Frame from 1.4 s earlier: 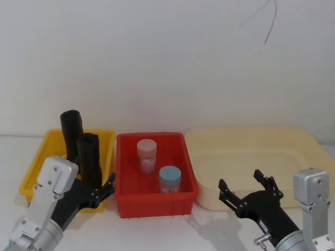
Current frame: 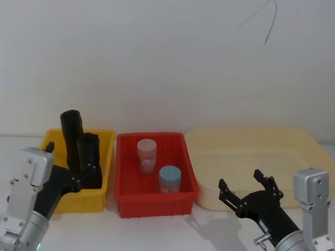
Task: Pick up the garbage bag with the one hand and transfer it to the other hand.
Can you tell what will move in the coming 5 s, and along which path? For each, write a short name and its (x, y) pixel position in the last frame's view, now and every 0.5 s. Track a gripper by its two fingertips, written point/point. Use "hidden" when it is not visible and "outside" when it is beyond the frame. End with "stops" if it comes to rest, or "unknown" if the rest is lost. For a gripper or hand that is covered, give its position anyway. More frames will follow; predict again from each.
black garbage bag roll: (90, 161) (90, 161) (90, 161) (90, 161) (88, 160) (87, 147) (99, 125) (126, 110) (159, 107) (192, 115) (209, 121)
robot's left gripper: (54, 143)/(92, 156) (52, 145)/(89, 156) (60, 142)/(95, 152) (70, 140)/(104, 149) (77, 139)/(98, 143) (76, 125)/(92, 128) (92, 94)/(106, 97) (121, 80)/(134, 84) (158, 76)/(170, 82) (195, 82)/(206, 89) (213, 91)/(224, 98)

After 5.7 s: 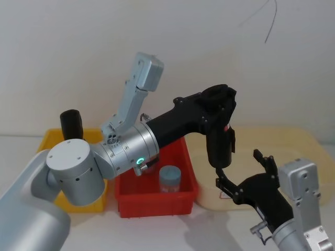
black garbage bag roll: (219, 127) (220, 127) (220, 127) (220, 127) (222, 127) (233, 131) (252, 145) (271, 158) (274, 162) stops
robot's left gripper: (220, 94)/(230, 101) (220, 94)/(231, 101) (221, 94)/(231, 101) (221, 94)/(231, 101) (220, 93)/(233, 102) (214, 89)/(240, 106) (212, 89)/(241, 107) (212, 89)/(241, 108) (203, 85)/(232, 104) (161, 74)/(192, 90) (128, 76)/(161, 90)
robot's right gripper: (217, 170)/(252, 154) (210, 162)/(245, 145) (198, 158)/(231, 141) (199, 151)/(225, 140) (205, 146)/(223, 139) (214, 143)/(231, 137) (244, 138)/(261, 134) (263, 139)/(283, 136) (263, 133)/(295, 126) (245, 112)/(278, 101) (203, 118)/(234, 100)

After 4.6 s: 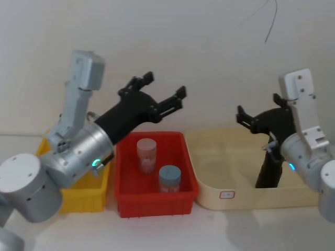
small jar with blue lid: (170, 181) (170, 181) (170, 181) (170, 181) (170, 181) (170, 181) (170, 181) (170, 181) (170, 181) (170, 180) (171, 174)
robot's left gripper: (151, 74)/(183, 89) (126, 76)/(159, 91) (118, 83)/(151, 98) (115, 86)/(148, 100) stops
robot's right gripper: (237, 111)/(270, 98) (194, 124)/(225, 105) (163, 160)/(192, 138) (153, 180)/(182, 160) (154, 183)/(182, 165) (159, 180)/(186, 164) (161, 179)/(187, 163) (158, 180)/(184, 164) (156, 182)/(182, 166) (159, 181)/(178, 168) (161, 172)/(179, 161)

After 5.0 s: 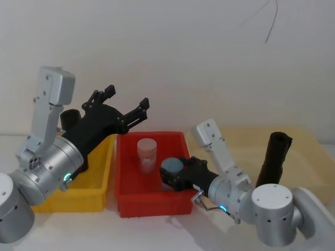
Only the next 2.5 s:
small jar with blue lid: (171, 174) (193, 153) (215, 131) (229, 131) (230, 164) (236, 175)
robot's right gripper: (161, 172)/(179, 161) (173, 130)/(192, 120) (208, 101)/(229, 93) (219, 124)/(239, 116) (211, 145)/(238, 132) (208, 149)/(237, 133)

